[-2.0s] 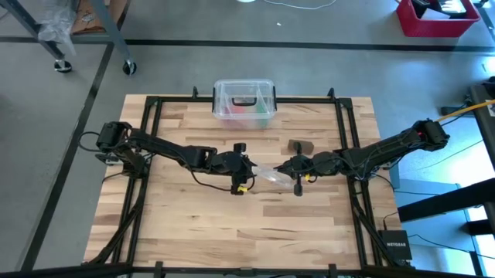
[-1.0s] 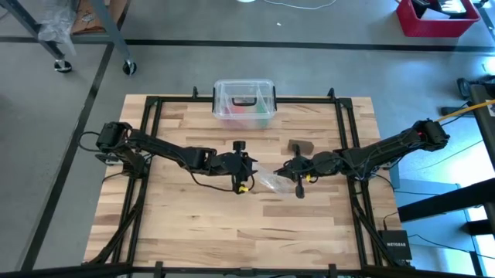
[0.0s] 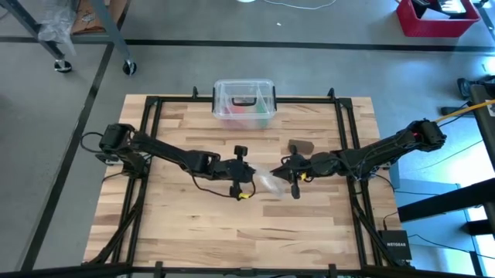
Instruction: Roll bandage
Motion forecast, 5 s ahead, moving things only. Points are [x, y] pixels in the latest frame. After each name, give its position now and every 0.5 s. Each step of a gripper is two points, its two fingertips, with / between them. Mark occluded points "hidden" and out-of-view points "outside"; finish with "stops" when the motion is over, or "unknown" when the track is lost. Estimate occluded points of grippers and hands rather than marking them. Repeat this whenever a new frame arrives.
clear plastic zip bag: [268, 179] [252, 174] [240, 170] stops
robot's left gripper: [256, 170]/[256, 170] [244, 169]/[244, 169] [246, 173]/[246, 173] stops
robot's right gripper: [270, 175]/[270, 174] [268, 181]/[267, 168] [254, 195]/[253, 186] [247, 184]/[246, 176] [254, 188]/[252, 179] [246, 183]/[244, 174] [252, 186]/[250, 177] [248, 185]/[246, 177] [251, 180]/[249, 172] [248, 185]/[247, 177] [250, 181]/[248, 172]

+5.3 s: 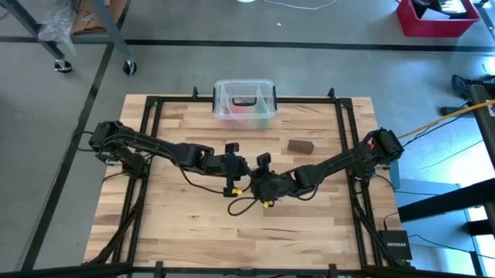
clear plastic zip bag: [242, 172] [241, 172] [244, 179] [246, 179] [248, 175] [250, 171] [250, 169] stops
robot's left gripper: [248, 172]/[248, 172] [245, 155]/[245, 156] [248, 166]/[248, 167] [247, 172]/[247, 172] [246, 169]/[246, 175] [247, 175]/[247, 183] [247, 178]/[247, 185] [247, 176]/[247, 183] [247, 181]/[247, 188] [244, 171]/[244, 172] [244, 163]/[244, 163]
robot's right gripper: [249, 173]/[249, 170] [253, 191]/[253, 191] [253, 194]/[253, 194] [253, 195]/[253, 195] [253, 189]/[253, 189] stops

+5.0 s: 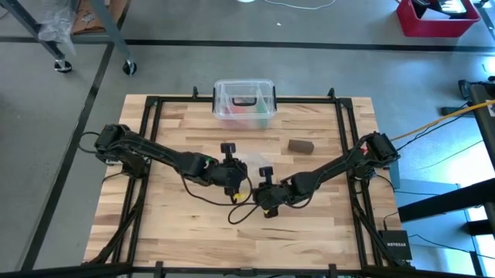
clear plastic zip bag: [252, 168] [253, 168] [254, 168] [255, 169] [256, 170] [258, 172] [260, 174] stops
robot's right gripper: [255, 190]/[255, 190] [255, 192]/[255, 189] [251, 184]/[251, 171] [250, 180]/[250, 169] [252, 194]/[250, 182] [251, 196]/[250, 184] [245, 197]/[245, 185] [246, 195]/[246, 183] [248, 192]/[249, 180] [252, 191]/[254, 178] [290, 159]/[295, 146]

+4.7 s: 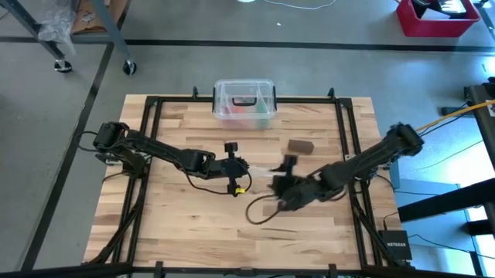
clear plastic zip bag: [262, 172] [262, 172] [262, 172] [262, 172] [262, 172] [263, 172] [264, 173] [263, 172] [263, 171] [262, 167] [261, 159]
brown bandage roll: [301, 147] [301, 147] [301, 147] [301, 147] [304, 145] [281, 150] [259, 170] [258, 170] [258, 171] [258, 171] [259, 163]
robot's left gripper: [249, 165]/[249, 165] [248, 167]/[248, 167] [249, 167]/[249, 167] [248, 167]/[248, 167] [249, 167]/[249, 167] [250, 167]/[250, 167] [255, 171]/[255, 171] [256, 167]/[256, 167] [258, 167]/[258, 167] [259, 163]/[259, 163] [259, 163]/[259, 163]
robot's right gripper: [267, 184]/[269, 171] [297, 152]/[303, 140] [293, 150]/[298, 138] [292, 151]/[295, 142] [293, 147]/[294, 143] [276, 153]/[276, 149] [253, 173]/[253, 168] [250, 179]/[250, 175] [250, 174]/[250, 170] [252, 175]/[252, 171] [258, 160]/[258, 156]

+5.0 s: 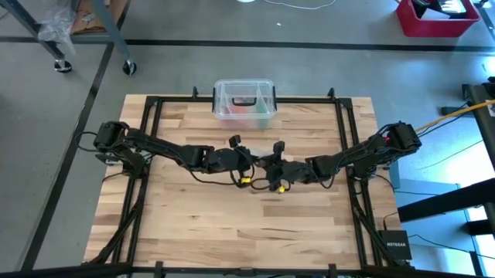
clear plastic zip bag: [261, 159] [261, 160] [261, 162] [263, 165] [264, 172] [264, 175] [263, 181] [264, 184] stops
brown bandage roll: [259, 163] [260, 165] [261, 166] [261, 167] [261, 173] [259, 176] [258, 179] [258, 179] [258, 179] [258, 178] [262, 180]
robot's left gripper: [259, 163]/[259, 163] [261, 167]/[261, 167] [264, 167]/[264, 167] [260, 163]/[260, 163] [255, 167]/[255, 167] [253, 169]/[253, 169] [252, 170]/[252, 170] [252, 171]/[252, 171] [251, 172]/[251, 172] [250, 172]/[250, 172] [249, 165]/[249, 169]
robot's right gripper: [258, 160]/[258, 156] [257, 171]/[257, 167] [254, 167]/[257, 157] [255, 171]/[260, 158] [279, 180]/[280, 165] [278, 185]/[279, 174] [276, 178]/[276, 177] [278, 180]/[278, 180] [277, 178]/[277, 178] [280, 174]/[280, 174] [281, 175]/[281, 175]

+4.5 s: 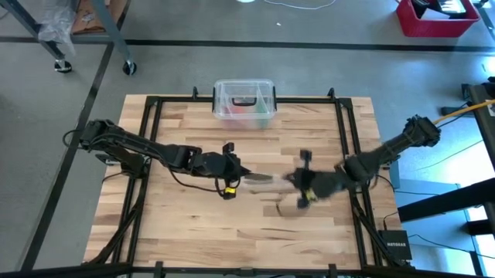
clear plastic zip bag: [267, 184] [268, 183] [269, 183] [269, 183] [269, 183] [269, 183] [267, 182] [258, 181] [250, 183] stops
brown bandage roll: [258, 178] [262, 180] [265, 182] [268, 184] [268, 184] [268, 183] [266, 181] [257, 180] [250, 181] [250, 181] hidden
robot's left gripper: [250, 172]/[250, 172] [249, 165]/[249, 169] [236, 174]/[237, 182] [242, 192]/[243, 199] [244, 189]/[245, 197] [245, 190]/[245, 196] [245, 187]/[245, 187] [234, 174]/[234, 174] [227, 175]/[227, 175] stops
robot's right gripper: [280, 174]/[280, 174] [281, 175]/[281, 175] [282, 175]/[282, 175] [282, 174]/[282, 174] [282, 175]/[282, 174] [282, 174]/[282, 174] [282, 175]/[282, 174] [281, 179]/[282, 171] [266, 184]/[267, 172] [232, 178]/[232, 166] [230, 178]/[230, 171]

